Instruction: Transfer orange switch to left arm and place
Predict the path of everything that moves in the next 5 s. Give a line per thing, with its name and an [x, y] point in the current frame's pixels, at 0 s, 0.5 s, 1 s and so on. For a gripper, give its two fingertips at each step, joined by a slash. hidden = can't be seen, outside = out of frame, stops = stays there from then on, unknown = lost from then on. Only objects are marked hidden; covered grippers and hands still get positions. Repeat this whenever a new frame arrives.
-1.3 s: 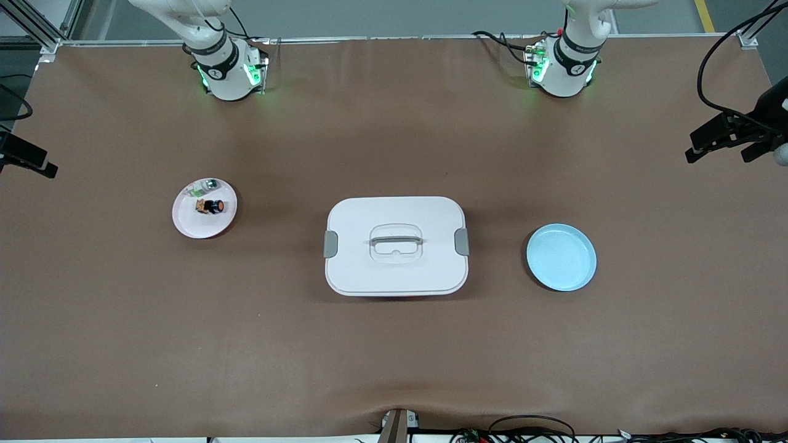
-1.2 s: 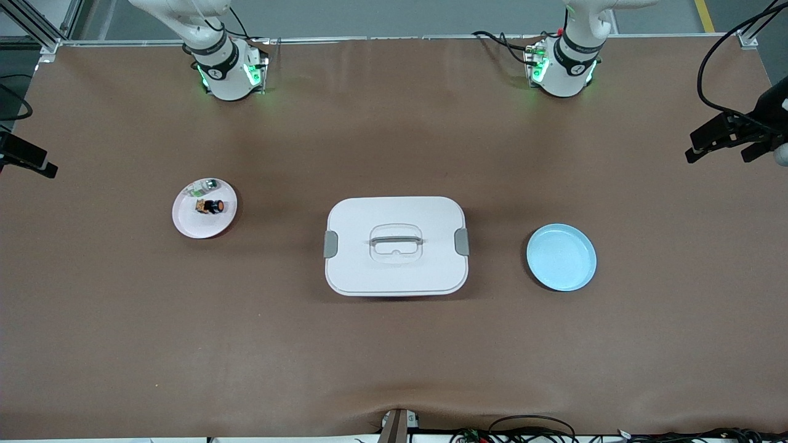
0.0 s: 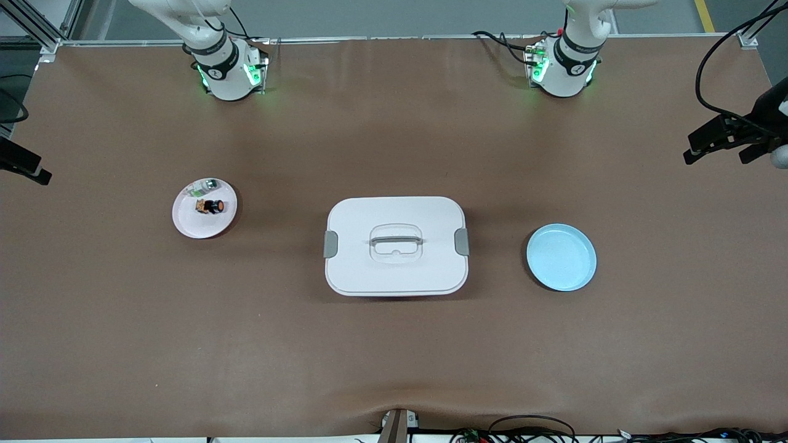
robot's right gripper: outside/[47, 180] [42, 197]/[89, 197] [66, 184]/[112, 183] [104, 177]/[144, 177] [129, 185]/[166, 185] [142, 189]/[176, 191] [162, 196]/[194, 198] [178, 202]/[208, 204] [187, 206]/[217, 207] [192, 205]/[221, 206] [194, 205]/[223, 206]

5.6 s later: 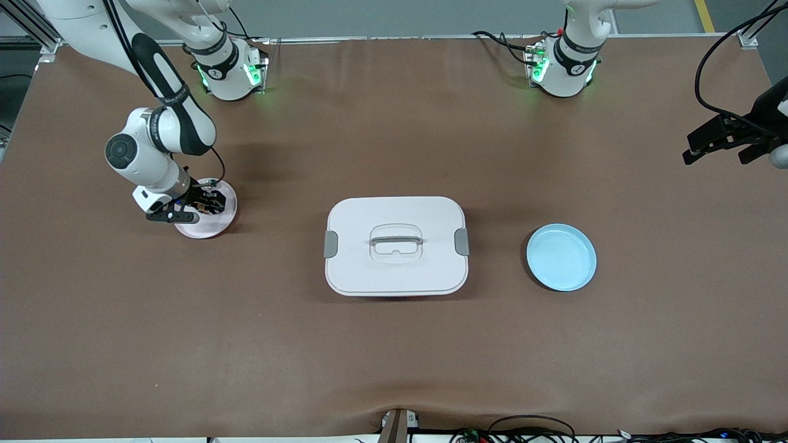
orange and black switch: [211, 207] [211, 206] [214, 203] [211, 199] [215, 188] [257, 180] [302, 174] [338, 177] [363, 180] [382, 171] [387, 171]
robot's left gripper: [687, 160]/[738, 160] [687, 160]/[738, 160] [672, 148]/[718, 153] [622, 130]/[654, 144] [533, 139]/[557, 157] [445, 139]/[473, 156] [390, 151]/[420, 161] [355, 158]/[385, 167] [358, 167]/[389, 175] [379, 187]/[407, 194] [370, 179]/[398, 187]
robot's right gripper: [199, 207]/[220, 207] [199, 207]/[221, 208] [205, 205]/[225, 208] [198, 195]/[219, 200] [207, 181]/[227, 194] [257, 166]/[276, 186] [299, 159]/[314, 186] [341, 167]/[351, 197] [363, 173]/[370, 205] [383, 163]/[390, 196] [390, 166]/[396, 199]

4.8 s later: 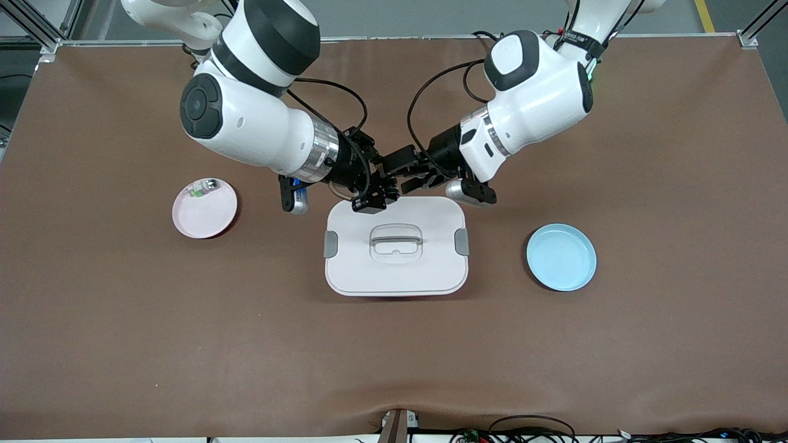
orange and black switch: [385, 171] [390, 172] [393, 173] [396, 173] [448, 163] [499, 153] [552, 147] [606, 166] [619, 186] [593, 202] [583, 226]
robot's left gripper: [373, 181]/[401, 189] [371, 182]/[393, 189] [377, 187]/[387, 191] [378, 189]/[389, 193] [385, 183]/[395, 187] [453, 162]/[465, 168] [533, 142]/[549, 146] [591, 166]/[607, 165] [604, 196]/[617, 191] [587, 212]/[596, 204] [577, 232]/[583, 223]
robot's right gripper: [388, 166]/[394, 198] [393, 166]/[399, 199] [395, 167]/[401, 200] [391, 164]/[398, 206] [348, 174]/[360, 217] [275, 181]/[298, 216] [205, 185]/[241, 205] [112, 194]/[158, 200] [61, 195]/[109, 197] [48, 199]/[96, 201] [50, 189]/[97, 191]

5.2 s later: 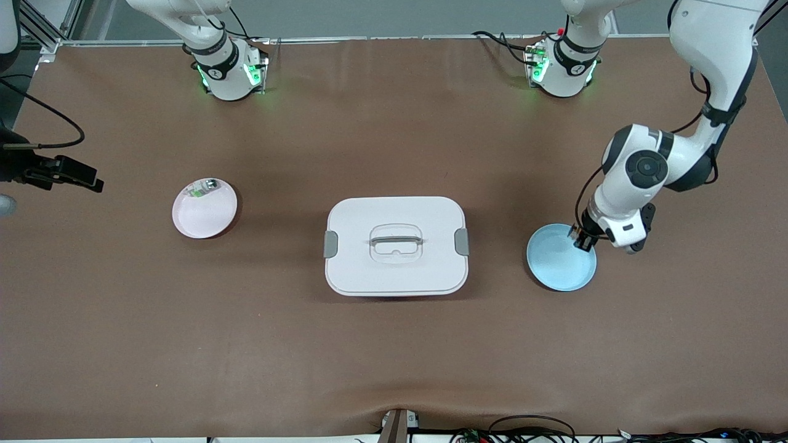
orange and black switch: [580, 237] [576, 253] [566, 252] stops
robot's left gripper: [578, 245]/[582, 235] [577, 264]/[579, 253] [565, 263]/[565, 252] [561, 261]/[561, 250] [564, 275]/[564, 247] [573, 280]/[573, 248] [584, 285]/[586, 251] [579, 277]/[601, 254] [588, 263]/[622, 259] [629, 240]/[669, 239] [656, 225]/[701, 223]

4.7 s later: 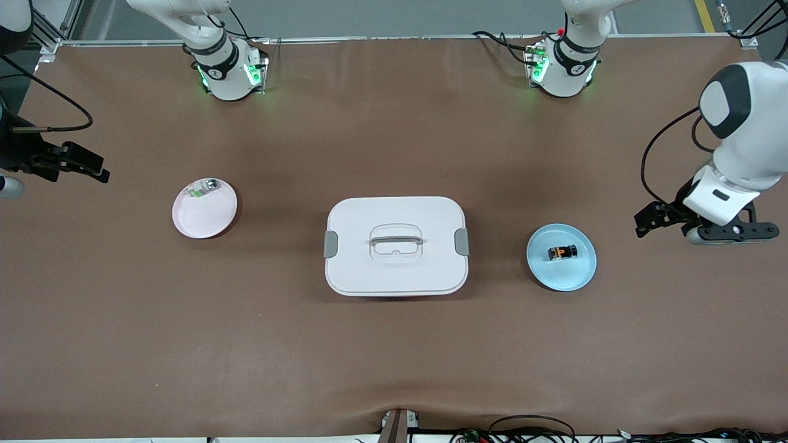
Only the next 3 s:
robot's left gripper: [641, 234]/[683, 233] [665, 217]/[711, 215] [674, 211]/[722, 209] [674, 212]/[723, 209] [686, 200]/[737, 197] [691, 172]/[745, 171] [687, 170]/[742, 170]

